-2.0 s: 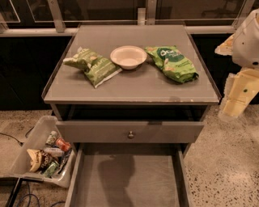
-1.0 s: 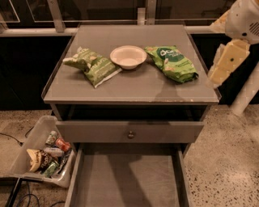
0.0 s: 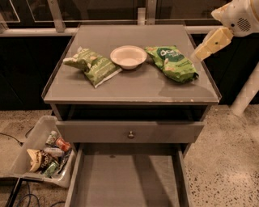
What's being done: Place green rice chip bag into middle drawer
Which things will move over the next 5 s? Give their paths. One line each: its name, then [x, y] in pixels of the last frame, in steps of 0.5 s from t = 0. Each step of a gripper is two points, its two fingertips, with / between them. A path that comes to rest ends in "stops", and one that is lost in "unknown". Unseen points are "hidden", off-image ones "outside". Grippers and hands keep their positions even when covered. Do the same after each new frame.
green rice chip bag: [172, 64] [172, 64] [172, 64] [172, 64] [172, 64] [172, 64] [172, 63] [172, 63] [172, 63] [173, 62] [182, 56]
robot gripper: [194, 59]/[212, 14] [185, 65]/[206, 25] [178, 71]/[200, 35] [169, 73]/[191, 41] [161, 75]/[183, 46] [160, 80]/[180, 54] [160, 82]/[178, 58] [161, 80]/[174, 63] [162, 78]/[171, 67] [164, 77]/[172, 67] [174, 70]/[183, 59]

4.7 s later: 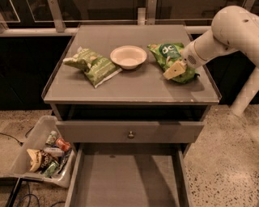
green rice chip bag: [174, 62] [185, 53] [199, 51] [210, 57] [214, 75] [197, 100] [190, 108] [181, 116] [167, 132] [156, 144] [151, 151]
robot gripper: [166, 76]/[174, 66] [178, 67]/[187, 55] [192, 67]/[203, 50] [204, 75]/[217, 55] [209, 95]/[222, 73] [194, 120]/[206, 99] [188, 126]/[199, 106] [179, 135]/[189, 115] [165, 151]/[174, 133] [154, 163]/[162, 147] [150, 169]/[157, 153]

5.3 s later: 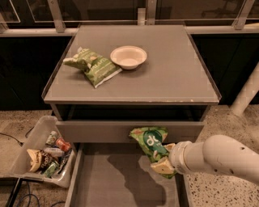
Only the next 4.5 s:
green rice chip bag: [155, 150] [152, 153] [146, 162] [141, 168] [138, 165] [144, 165] [144, 169] [142, 171] stops
robot gripper: [152, 167]/[159, 152] [149, 170]/[156, 155] [144, 178]/[151, 163] [138, 184]/[145, 169] [135, 181]/[142, 168] [140, 179]/[147, 167] [140, 182]/[147, 171] [139, 185]/[146, 173] stops

